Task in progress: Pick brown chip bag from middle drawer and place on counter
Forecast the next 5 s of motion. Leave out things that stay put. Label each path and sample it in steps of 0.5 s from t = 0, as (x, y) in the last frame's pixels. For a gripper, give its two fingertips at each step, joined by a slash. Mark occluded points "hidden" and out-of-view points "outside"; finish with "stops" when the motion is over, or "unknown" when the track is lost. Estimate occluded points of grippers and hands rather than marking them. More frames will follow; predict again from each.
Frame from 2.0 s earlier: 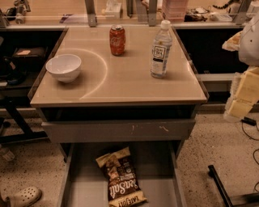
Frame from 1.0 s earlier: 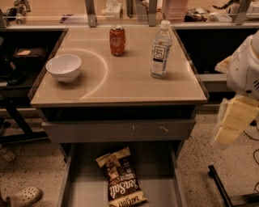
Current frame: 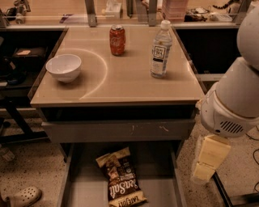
robot gripper: (198, 182)/(196, 106) (168, 193)/(179, 127) (152, 196)/(168, 136) (145, 197)/(162, 139) (125, 200)/(146, 150) (114, 196)/(140, 151) (111, 195)/(138, 151) (102, 196)/(133, 157) (96, 193)/(130, 162) (95, 192)/(129, 161) (92, 196)/(130, 167)

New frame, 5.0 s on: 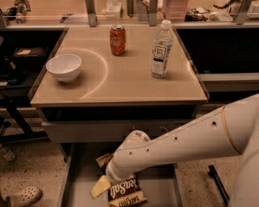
brown chip bag: (121, 178) (121, 178) (121, 178) (122, 178) (122, 178) (122, 179) (121, 179) (124, 182) (129, 189) (132, 189) (132, 187)
robot gripper: (92, 196)/(130, 167) (93, 199)/(131, 173) (93, 199)/(132, 175) (98, 196)/(133, 176) (105, 193)/(129, 177) (110, 190)/(126, 179) (113, 188)/(123, 181) (116, 191)/(125, 184) (125, 200)/(134, 192) (127, 199)/(136, 191) (126, 199)/(135, 191)

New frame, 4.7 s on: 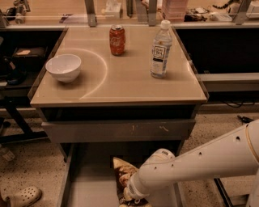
brown chip bag: (132, 188) (131, 187) (132, 185) (132, 184) (133, 182) (128, 179) (125, 178) (123, 178) (123, 178) (123, 168) (121, 156)
robot gripper: (127, 199)/(136, 191) (125, 198)/(135, 190) (125, 198)/(135, 189) (125, 197)/(135, 188) (125, 196)/(136, 187) (121, 195)/(132, 185) (117, 195)/(129, 184) (116, 195)/(128, 184) (116, 195)/(128, 184) (116, 184)/(128, 174) (114, 171)/(125, 161)

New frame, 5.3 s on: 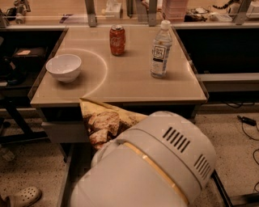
brown chip bag: (118, 154) (116, 134) (115, 113) (114, 95) (116, 83) (118, 71) (115, 64) (115, 63) (113, 63) (116, 69) (116, 70)
robot gripper: (111, 170)/(122, 160) (109, 148)/(120, 138) (108, 126)/(118, 117) (107, 107)/(117, 99) (108, 94)/(119, 86) (110, 80)/(120, 72) (107, 72)/(117, 65) (106, 71)/(116, 64) (105, 72)/(115, 64) (95, 78)/(124, 59) (82, 81)/(135, 51)

